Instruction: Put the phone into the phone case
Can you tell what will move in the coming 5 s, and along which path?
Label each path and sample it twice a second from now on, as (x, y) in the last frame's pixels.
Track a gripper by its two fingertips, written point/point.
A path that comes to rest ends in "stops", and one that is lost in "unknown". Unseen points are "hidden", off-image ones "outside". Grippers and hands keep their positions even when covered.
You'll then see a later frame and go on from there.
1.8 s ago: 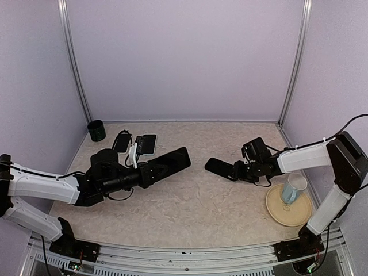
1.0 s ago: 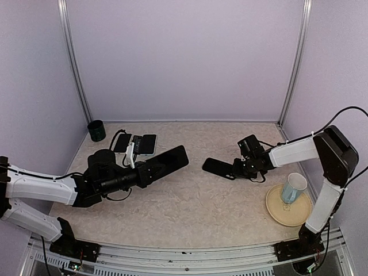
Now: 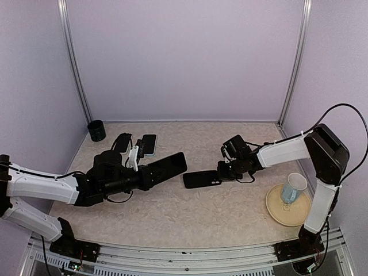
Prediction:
black smartphone: (167, 168) (164, 170) (170, 169) (174, 172) (182, 175) (183, 176) (184, 177) (186, 178) (188, 179) stops
black phone case: (202, 179) (190, 185) stops
robot's left gripper: (164, 171)/(165, 171) (163, 172)/(164, 172) (169, 172)/(170, 171) (172, 174)/(173, 174) (180, 177)/(181, 177) (180, 178)/(181, 178) (181, 178)/(182, 178) (183, 180)/(184, 179) (184, 181)/(184, 180) stops
robot's right gripper: (218, 175)/(219, 175) (206, 179)/(208, 179) (203, 180)/(209, 180) (209, 177)/(216, 178) (210, 176)/(218, 176) (204, 171)/(214, 172) (201, 173)/(213, 175) (200, 174)/(212, 176) (199, 176)/(211, 179) (198, 179)/(209, 181) (195, 179)/(207, 181)

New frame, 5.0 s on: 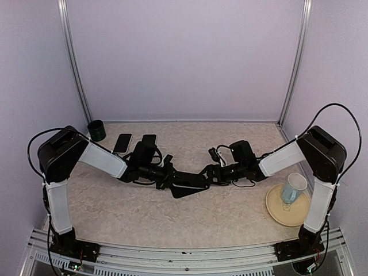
robot's left gripper: (185, 182)/(186, 181) (184, 182)/(184, 181) (182, 185)/(182, 183) (180, 185)/(181, 184) (181, 187)/(182, 186) (181, 187)/(181, 186) (180, 186)/(181, 185) (177, 188)/(178, 187) (181, 182)/(181, 182) (184, 184)/(184, 184) (185, 183)/(185, 182)
robot's right gripper: (195, 179)/(207, 182) (193, 179)/(205, 181) (190, 181)/(203, 182) (187, 184)/(201, 185) (186, 184)/(201, 184) (185, 185)/(201, 184) (188, 185)/(202, 185) (198, 178)/(209, 180) (196, 175)/(204, 178) (195, 175)/(200, 179) (191, 180)/(194, 183)

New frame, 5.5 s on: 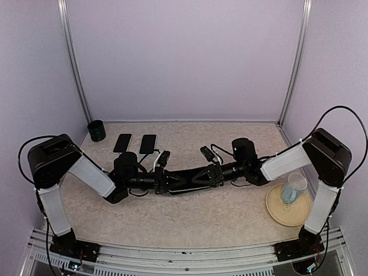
robot's left gripper: (185, 182)/(185, 182) (185, 182)/(185, 181) (184, 183)/(185, 180) (179, 181)/(181, 177) (172, 178)/(174, 174) (166, 174)/(169, 169) (169, 180)/(172, 175) (176, 181)/(177, 178) (177, 181)/(177, 180) (177, 181)/(178, 179) (180, 185)/(181, 183)
robot's right gripper: (193, 181)/(193, 183) (193, 181)/(193, 182) (193, 182)/(194, 182) (194, 181)/(194, 182) (195, 181)/(195, 182) (198, 184)/(198, 184) (199, 180)/(200, 180) (200, 181)/(199, 181) (199, 184)/(199, 184) (199, 184)/(199, 184) (200, 178)/(200, 177)

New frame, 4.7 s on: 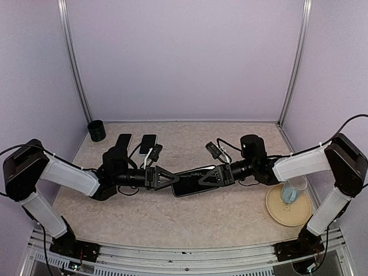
black smartphone: (195, 181) (195, 175) (195, 174) (196, 174) (196, 174) (199, 174) (202, 169) (202, 169) (200, 171) stops
black phone case: (195, 181) (195, 175) (195, 174) (196, 174) (196, 174) (199, 174) (202, 169) (202, 169) (200, 171) stops
robot's left gripper: (177, 181)/(179, 179) (180, 186)/(182, 184) (182, 186)/(182, 186) (181, 185)/(182, 184) (177, 179)/(177, 178) (177, 178)/(177, 178) (176, 181)/(175, 179) (180, 181)/(181, 178) (185, 181)/(186, 179) (185, 182)/(186, 180) (185, 183)/(185, 182)
robot's right gripper: (199, 183)/(199, 183) (200, 177)/(199, 177) (200, 176)/(200, 176) (200, 175)/(200, 175) (200, 175)/(200, 175) (204, 175)/(203, 175) (208, 171)/(208, 171) (206, 171)/(205, 171) (204, 173)/(204, 173) stops

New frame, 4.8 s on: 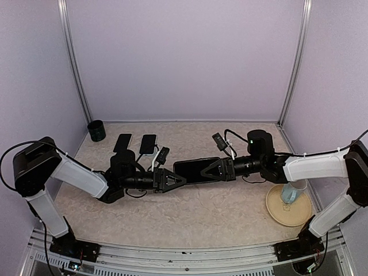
black smartphone: (197, 171) (197, 170) (198, 167) (198, 166) (199, 166) (199, 167) (201, 169) (202, 174) (202, 179) (200, 183) (200, 186)
black phone case: (197, 171) (197, 170) (198, 167) (198, 166) (199, 166) (199, 168) (201, 170) (202, 174) (202, 179) (200, 184) (200, 186)
robot's left gripper: (185, 183)/(186, 181) (184, 182)/(185, 182) (184, 180)/(185, 180) (184, 179)/(185, 179) (180, 180)/(182, 182) (178, 180)/(180, 180) (173, 177)/(178, 177) (167, 166)/(179, 174) (174, 172)/(188, 194) (188, 170)/(200, 197) (195, 174)/(204, 203)
robot's right gripper: (201, 173)/(202, 173) (201, 173)/(202, 172) (203, 169)/(203, 169) (204, 166)/(203, 167) (203, 166)/(203, 167) (204, 167)/(204, 168) (204, 172)/(205, 173) (206, 175)/(206, 175) (205, 181)/(206, 181) (204, 187)/(205, 187) (202, 188)/(203, 188)

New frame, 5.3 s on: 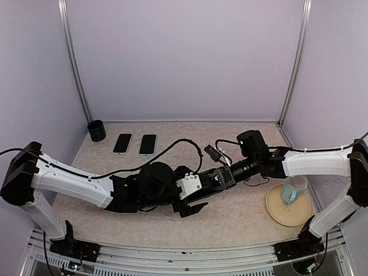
black smartphone: (200, 186) (200, 185) (200, 185) (200, 186) (199, 186) (199, 186) (195, 180) (192, 167) (189, 155) (184, 148) (184, 147)
black phone case: (200, 186) (200, 186) (200, 186) (200, 186) (199, 187) (199, 187) (195, 180) (192, 168) (189, 156) (184, 148) (184, 148)
robot's left gripper: (197, 176)/(206, 204) (199, 172)/(209, 200) (200, 173)/(210, 199) (199, 175)/(208, 198) (193, 178)/(202, 203) (192, 179)/(200, 200) (186, 175)/(196, 194) (182, 166)/(195, 181) (178, 155)/(194, 165) (173, 147)/(190, 152) (177, 152)/(193, 153)
robot's right gripper: (201, 188)/(202, 188) (200, 188)/(201, 188) (200, 188)/(201, 188) (200, 189)/(200, 189) (200, 189)/(200, 189) (200, 189)/(200, 189) (200, 184)/(203, 184) (216, 164)/(223, 166) (219, 164)/(228, 165) (220, 165)/(229, 167) (219, 168)/(228, 170)

